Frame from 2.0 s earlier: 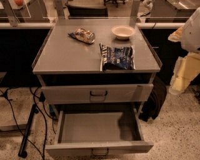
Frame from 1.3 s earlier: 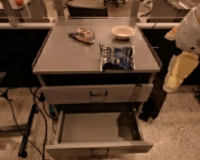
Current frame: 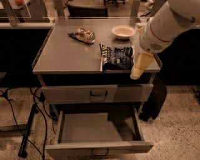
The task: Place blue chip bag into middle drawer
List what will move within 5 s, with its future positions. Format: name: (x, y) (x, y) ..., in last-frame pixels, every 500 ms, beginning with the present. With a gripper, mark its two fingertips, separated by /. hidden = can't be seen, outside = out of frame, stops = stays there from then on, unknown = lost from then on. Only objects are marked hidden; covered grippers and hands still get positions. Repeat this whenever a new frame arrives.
blue chip bag: (117, 58) (117, 58) (117, 58) (117, 58) (117, 57) (118, 57) (118, 56) (119, 57) (120, 58) (120, 61) (122, 68)
robot gripper: (134, 78)/(138, 31) (126, 74)/(130, 30) (119, 71)/(122, 32) (113, 69)/(115, 35) (111, 67)/(113, 41) (110, 64)/(112, 46) (110, 59)/(111, 51) (110, 58)/(112, 52) (111, 58)/(112, 54) (110, 62)/(112, 57) (111, 69)/(113, 64)

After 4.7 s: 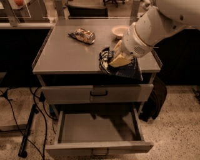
blue chip bag: (120, 64) (122, 70) (122, 81) (120, 95) (119, 108) (120, 113) (118, 117) (115, 120) (110, 123) stops
robot gripper: (110, 64)/(111, 59) (112, 71)/(113, 66) (113, 82)/(114, 77) (112, 96)/(113, 92) (112, 110)/(113, 106) (112, 116)/(114, 112) (111, 119)/(112, 116) (108, 122)/(109, 118) (104, 125)/(105, 121) stops

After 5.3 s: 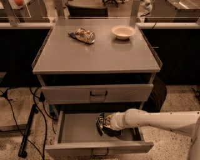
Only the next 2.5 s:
blue chip bag: (109, 125) (108, 123) (106, 122) (106, 122) (104, 122) (103, 122)
robot gripper: (104, 125)/(104, 122) (102, 124)/(103, 120) (101, 122)/(101, 119) (101, 122)/(101, 119) (100, 126)/(101, 116) (100, 130)/(102, 112)

